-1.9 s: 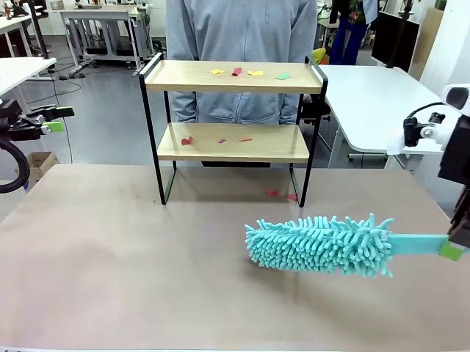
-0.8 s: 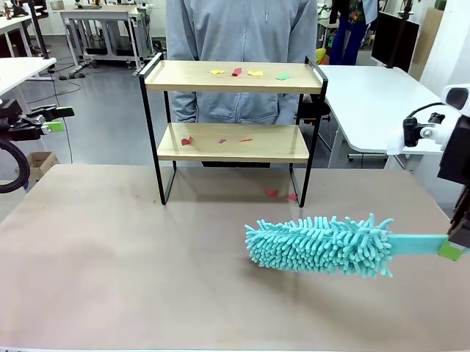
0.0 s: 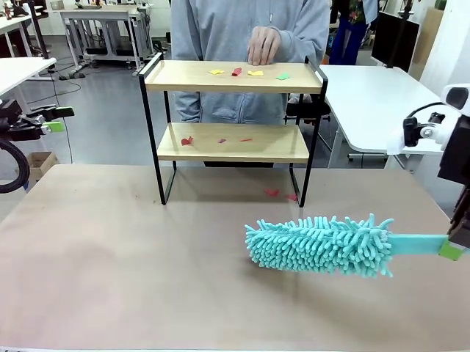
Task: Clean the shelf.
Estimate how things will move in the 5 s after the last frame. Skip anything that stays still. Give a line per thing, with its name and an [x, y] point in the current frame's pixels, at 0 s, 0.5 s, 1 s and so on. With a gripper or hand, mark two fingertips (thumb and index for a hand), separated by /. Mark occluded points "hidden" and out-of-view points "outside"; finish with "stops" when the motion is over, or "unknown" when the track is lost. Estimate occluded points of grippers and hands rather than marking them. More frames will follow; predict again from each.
turquoise microfiber duster: [356, 246] [356, 246] [356, 246] [327, 227] [246, 162] [183, 83] [165, 73] [161, 37] [161, 36] [157, 49] [156, 51]
hand on the right: [248, 54]/[250, 63] [246, 54]/[249, 63] [247, 53]/[250, 63] [247, 49]/[249, 60] [262, 52]/[264, 61] outside outside outside outside outside outside
robot's right gripper: [452, 252]/[450, 257] [452, 252]/[450, 257] [452, 252]/[450, 257] [435, 244]/[433, 250] [328, 184]/[323, 187] [229, 101]/[221, 102] [224, 106]/[215, 107] [195, 64]/[185, 63] [168, 52]/[159, 51] [156, 72]/[149, 71] [150, 63]/[143, 61]

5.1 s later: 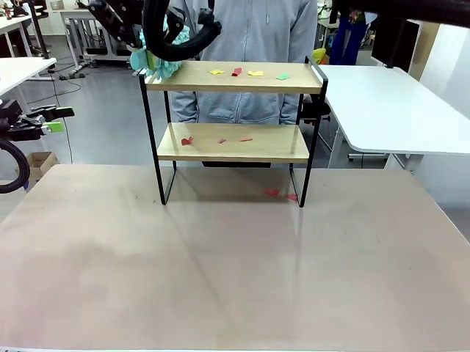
turquoise microfiber duster: [156, 51] [159, 60] [159, 62] [181, 56] [226, 59] [273, 60] [314, 61] [316, 59] [317, 54] [287, 62] [257, 69]
yellow paper scrap: [217, 72] [217, 72] [217, 72] [217, 72] [251, 72] hidden hidden [314, 116] [284, 141] stops
red paper scrap: [236, 72] [236, 72] [236, 72] [236, 72] [260, 72] [295, 73] [306, 121] [295, 147] stops
yellow paper scrap: [256, 73] [256, 73] [256, 73] [256, 73] [270, 73] [298, 74] [303, 132] [302, 144] stops
green paper scrap: [283, 76] [283, 76] [283, 76] [283, 76] [283, 76] hidden hidden hidden hidden hidden [316, 81]
robot's right gripper: [151, 66]/[144, 64] [150, 76]/[143, 74] [151, 78]/[144, 76] [179, 64]/[172, 63] [231, 75]/[224, 74] [285, 71]/[278, 70] [329, 81]/[322, 80] [336, 76]/[329, 75] [336, 61]/[329, 60] [329, 39]/[323, 39] [344, 75]/[340, 75]

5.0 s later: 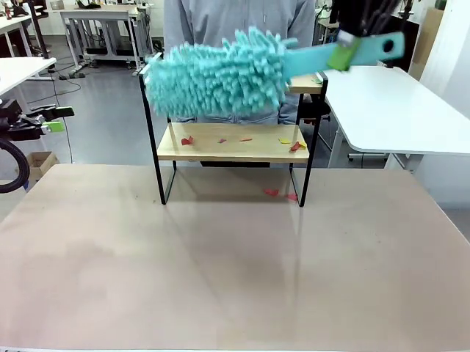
turquoise microfiber duster: [257, 69] [307, 169] [330, 209] [329, 210] [329, 210] [329, 210] [329, 210] [329, 210] [328, 210] [283, 178] [242, 152]
hand on the left: outside outside outside outside outside [232, 99]/[229, 106] [229, 119]/[225, 127] [231, 121]/[225, 128] [229, 121]/[225, 128] [225, 121]/[220, 127] [221, 121]/[217, 127]
robot's right gripper: [344, 75]/[340, 75] [401, 173]/[400, 175] [418, 212]/[418, 214] [417, 214]/[417, 216] [417, 214]/[417, 216] [417, 214]/[417, 216] [417, 214]/[417, 216] [417, 214]/[417, 216] [417, 214]/[417, 216] [365, 189]/[363, 191] [283, 171]/[278, 171]

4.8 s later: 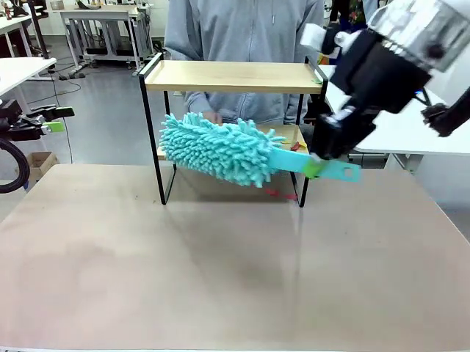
turquoise microfiber duster: [248, 154] [232, 150] [217, 140] [203, 127] [186, 125] [179, 123] [178, 128] [178, 132] [184, 132] [216, 128] [259, 131]
robot's right gripper: [311, 174]/[306, 175] [270, 173]/[264, 173] [264, 170]/[258, 169] [218, 148]/[212, 146] [191, 145]/[185, 144] [174, 148]/[168, 146] [167, 150]/[162, 148] [167, 161]/[162, 159] [172, 160]/[167, 159] [215, 158]/[210, 156] [260, 163]/[256, 161]

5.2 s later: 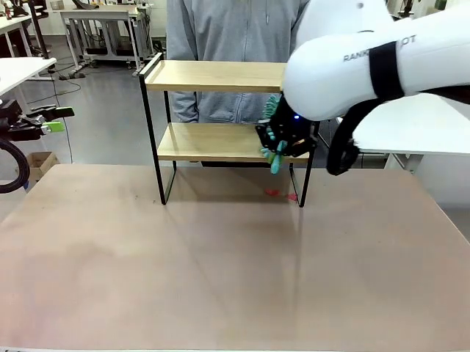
turquoise microfiber duster: [277, 132] [300, 131] [294, 129] [264, 124] [258, 157] [325, 211] [362, 229] [365, 234] [365, 235] [356, 220] [307, 175]
robot's left gripper: [63, 127]/[73, 112] [63, 127]/[73, 112] [63, 127]/[73, 112] [63, 127]/[73, 112] [63, 127]/[73, 112] [63, 127]/[73, 112] [63, 127]/[73, 112] [63, 127]/[73, 112] [63, 127]/[73, 112] [69, 127]/[79, 114] [95, 151]/[100, 134]
robot's right gripper: [277, 163]/[272, 162] [310, 161]/[304, 160] [308, 162]/[303, 160] [292, 143]/[287, 142] [319, 175]/[316, 175] [408, 214]/[407, 215] [465, 232]/[465, 234] [462, 234]/[462, 236] [462, 234]/[462, 236] [442, 213]/[442, 215] [385, 170]/[386, 172]

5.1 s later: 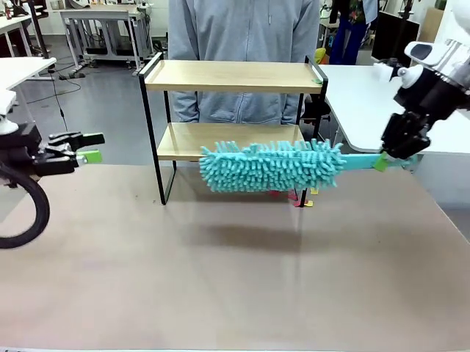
turquoise microfiber duster: [297, 166] [261, 168] [259, 168] [259, 168] [259, 169] [259, 169] [261, 170] [261, 172] [261, 173] [262, 174] [264, 176]
robot's left gripper: [100, 157]/[103, 139] [112, 151]/[110, 133] [116, 156]/[114, 137] [137, 190]/[145, 166] [160, 194]/[165, 172] [193, 188]/[195, 165] [212, 185]/[212, 175] stops
robot's right gripper: [375, 166]/[376, 169] [340, 164]/[342, 167] [338, 163]/[340, 167] [338, 164]/[340, 167] [338, 164]/[340, 167] [339, 164]/[340, 167] [339, 164]/[341, 167] [339, 164]/[341, 168] [340, 165]/[341, 168] [338, 158]/[347, 172] [360, 118]/[369, 134]

